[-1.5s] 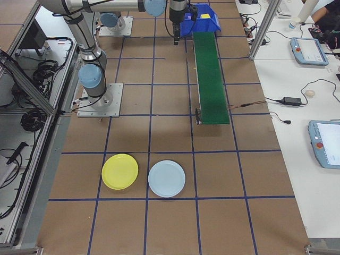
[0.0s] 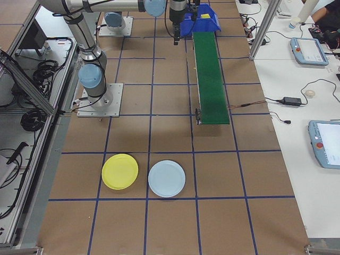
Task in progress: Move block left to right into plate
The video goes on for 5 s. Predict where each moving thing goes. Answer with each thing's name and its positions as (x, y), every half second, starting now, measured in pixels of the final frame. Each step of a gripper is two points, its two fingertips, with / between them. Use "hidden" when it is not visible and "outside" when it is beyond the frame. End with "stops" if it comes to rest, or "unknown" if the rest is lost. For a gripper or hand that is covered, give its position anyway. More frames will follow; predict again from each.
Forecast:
purple block: hidden hidden hidden hidden hidden (198, 5) (204, 16) (205, 26) (206, 35) (206, 38) (207, 41)
left gripper: (176, 45)/(176, 41) (176, 45)/(176, 41) (176, 45)/(176, 41) (176, 45)/(176, 41) (176, 45)/(176, 41) (176, 45)/(176, 41) (176, 45)/(176, 41) (176, 45)/(176, 41) (176, 45)/(176, 41) (181, 47)/(181, 43) (199, 54)/(198, 50)
right gripper: (198, 5)/(197, 3) (202, 5)/(201, 2) (206, 4)/(205, 2) (202, 6)/(202, 3) (197, 7)/(197, 4) (199, 4)/(199, 1) (205, 17)/(205, 13) (206, 27)/(206, 23) (205, 31)/(205, 27) (203, 21)/(203, 16) outside

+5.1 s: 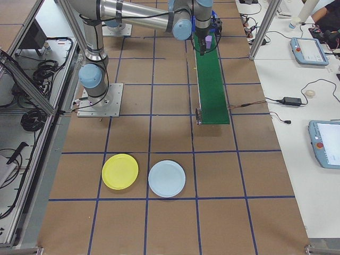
purple block: (207, 42) (208, 46) (208, 49) (208, 53) (209, 56) (209, 60) (209, 63) (209, 67) (207, 75) (205, 83) (192, 111)
yellow block: hidden hidden hidden (205, 16) (205, 10) (206, 12) (206, 20) (207, 24) hidden hidden hidden
left gripper: (202, 55)/(202, 51) (207, 59)/(206, 54) (212, 62)/(211, 57) (216, 65)/(215, 60) (215, 66)/(214, 61) (214, 66)/(213, 61) (213, 67)/(212, 62) (211, 70)/(211, 65) (209, 78)/(209, 72) (207, 85)/(207, 80) (195, 114)/(195, 108)
right gripper: outside outside outside (205, 18)/(205, 13) (205, 12)/(205, 7) (205, 13)/(205, 9) (205, 21)/(205, 17) (205, 25)/(205, 21) (205, 25)/(205, 21) (205, 25)/(205, 21) outside

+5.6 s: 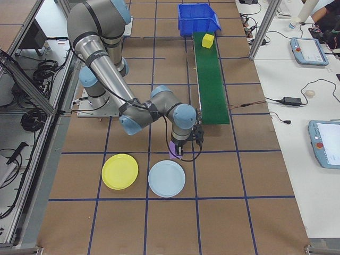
purple block: (175, 150) (165, 169) (165, 177) (165, 179) stops
yellow block: (208, 41) (208, 44) (209, 47) (209, 51) (210, 54) (210, 56) hidden hidden hidden hidden (212, 77)
left gripper: (179, 155)/(178, 148) (167, 176)/(167, 168) (167, 182)/(167, 174) (179, 165)/(178, 157) (195, 141)/(193, 134) (206, 120)/(204, 114) (210, 105)/(209, 99) (213, 91)/(213, 85) (213, 89)/(213, 83) (212, 87)/(214, 81) (212, 87)/(214, 81)

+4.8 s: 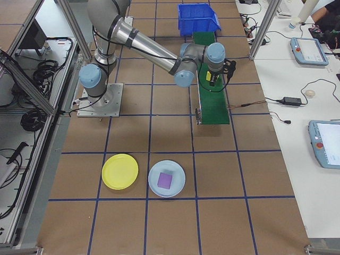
yellow block: (212, 76) (213, 80) (214, 84) (205, 95) (194, 109) (183, 122) (165, 137) (145, 153) (125, 168) stops
left gripper: (212, 86)/(214, 80) (212, 88)/(215, 82) (212, 90)/(215, 83) (205, 101)/(207, 94) (196, 115)/(196, 108) (187, 129)/(186, 122) (166, 145)/(166, 138) (143, 162)/(144, 154) (120, 178)/(123, 170) (147, 161)/(147, 154) (169, 135)/(167, 128)

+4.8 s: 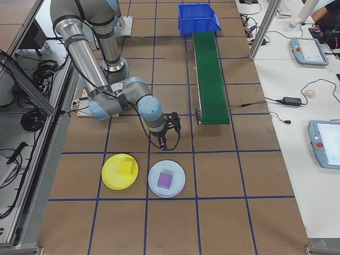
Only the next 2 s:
left gripper: (164, 150)/(162, 143) (177, 107)/(176, 102) (191, 65)/(190, 60) (193, 46)/(193, 41) (186, 48)/(186, 43)

